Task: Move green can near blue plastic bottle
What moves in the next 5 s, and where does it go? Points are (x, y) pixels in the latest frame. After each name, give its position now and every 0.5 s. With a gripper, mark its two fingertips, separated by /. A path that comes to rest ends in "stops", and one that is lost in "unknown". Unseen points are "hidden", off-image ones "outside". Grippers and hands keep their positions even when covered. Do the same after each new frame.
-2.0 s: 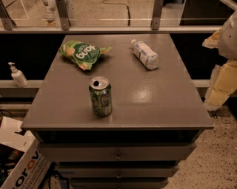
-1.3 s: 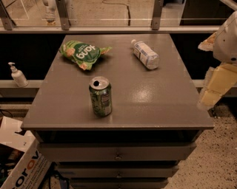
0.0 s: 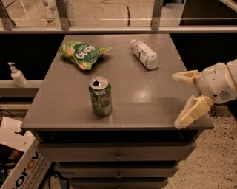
green soda can: (101, 97) (101, 97) (101, 97) (101, 97) (101, 97) (101, 97) (101, 97) (100, 97) (100, 98) (114, 90) (141, 83)
white gripper with yellow fingers: (173, 76)/(178, 126) (158, 82)/(167, 133) (153, 83)/(163, 136) (139, 79)/(147, 133) (121, 77)/(127, 131) (110, 79)/(115, 132) (99, 81)/(103, 133) (94, 87)/(93, 122) (93, 92)/(91, 112) (107, 85)/(105, 103) (134, 78)/(131, 96)

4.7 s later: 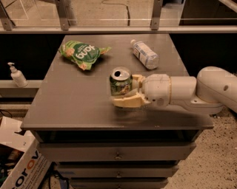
green soda can: (121, 87) (152, 81) (161, 75) (161, 69) (161, 63) (161, 58) (158, 54) (156, 51) (158, 49) (159, 50) (160, 50)
clear plastic bottle with blue label: (146, 55) (146, 55) (146, 55) (146, 55) (145, 54) (144, 53) (142, 51) (139, 48) stops
white gripper with yellow fingers: (114, 81)/(112, 100) (144, 76)/(141, 94) (154, 70)/(151, 87) (155, 65)/(151, 81) (155, 59)/(151, 74) (155, 54)/(151, 67) (153, 50)/(149, 62) (150, 47)/(147, 59) (151, 45)/(148, 56) (153, 47)/(149, 56) (159, 46)/(148, 59)

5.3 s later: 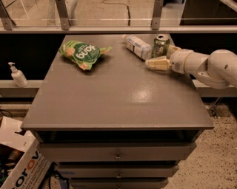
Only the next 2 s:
white gripper with yellow fingers: (164, 45)/(146, 63) (174, 47)/(147, 68) (177, 46)/(152, 68) (182, 47)/(161, 73) (189, 51)/(172, 82)

